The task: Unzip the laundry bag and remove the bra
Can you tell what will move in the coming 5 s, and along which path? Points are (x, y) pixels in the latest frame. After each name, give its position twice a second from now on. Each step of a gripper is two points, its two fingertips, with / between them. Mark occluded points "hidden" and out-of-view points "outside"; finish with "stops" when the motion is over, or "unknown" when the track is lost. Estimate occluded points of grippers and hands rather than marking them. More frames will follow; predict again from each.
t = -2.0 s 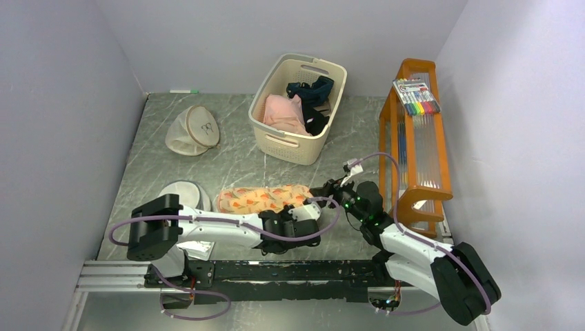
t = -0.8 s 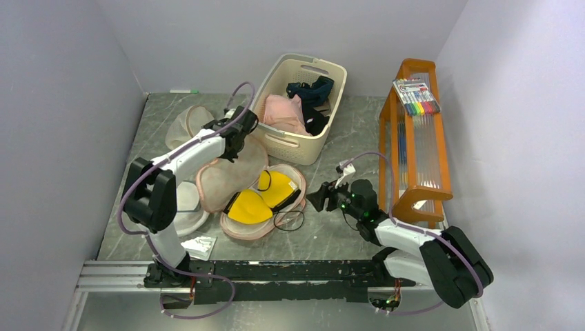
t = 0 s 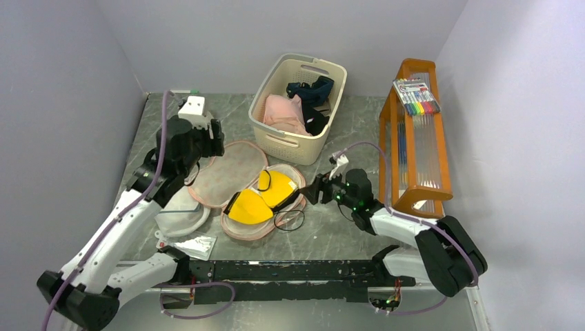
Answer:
yellow bra with black straps: (263, 198) (263, 198) (263, 198) (263, 198) (266, 194) (271, 186) (273, 161) (285, 122) (293, 75) (293, 56) (285, 56)
robot's left gripper: (200, 132)/(223, 134) (202, 128)/(225, 133) (205, 129)/(227, 134) (206, 129)/(228, 134) (207, 130)/(229, 135) (206, 130)/(228, 135) (192, 127)/(216, 130) (187, 127)/(212, 129) stops
robot's right gripper: (301, 189)/(312, 184) (291, 182)/(298, 179) (289, 188)/(296, 186) (290, 186)/(292, 186) (293, 175)/(293, 175) (293, 166)/(293, 165) (295, 129)/(295, 129) (304, 84)/(304, 83) (318, 23)/(318, 23) outside (288, 23)/(288, 23)

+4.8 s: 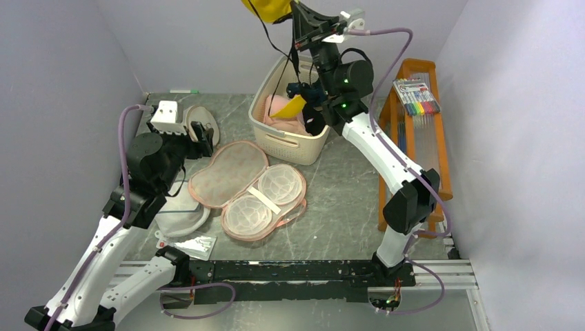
yellow bra with black straps: (283, 50) (288, 69) (294, 87) (294, 98) (298, 102) stops
robot's left gripper: (186, 126)/(212, 128) (187, 126)/(213, 128) (188, 126)/(214, 129) (189, 127)/(214, 129) (197, 128)/(221, 131) (209, 133)/(233, 136) (219, 162)/(242, 163) (208, 164)/(226, 167) (207, 161)/(217, 162) (211, 161)/(216, 162) (217, 155)/(217, 155)
robot's right gripper: (293, 2)/(293, 1) (290, 43)/(290, 43) (306, 62)/(306, 62) (304, 83)/(305, 83) (305, 79)/(324, 81) (292, 134)/(313, 127) (296, 147)/(317, 135) (300, 146)/(322, 135) stops

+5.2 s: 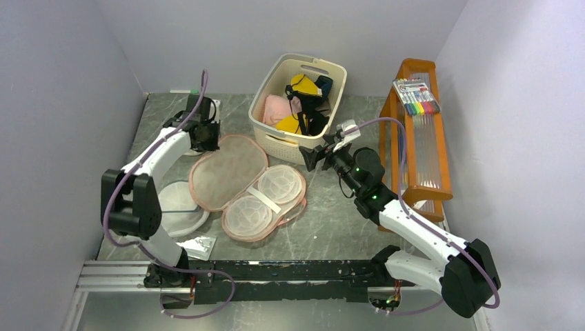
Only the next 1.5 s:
peach patterned mesh laundry bag: (247, 188) (257, 193) (265, 201) (268, 208)
robot's left gripper: (217, 150)/(217, 150) (247, 168)/(247, 168) (287, 194)/(287, 194) (292, 213)/(292, 213)

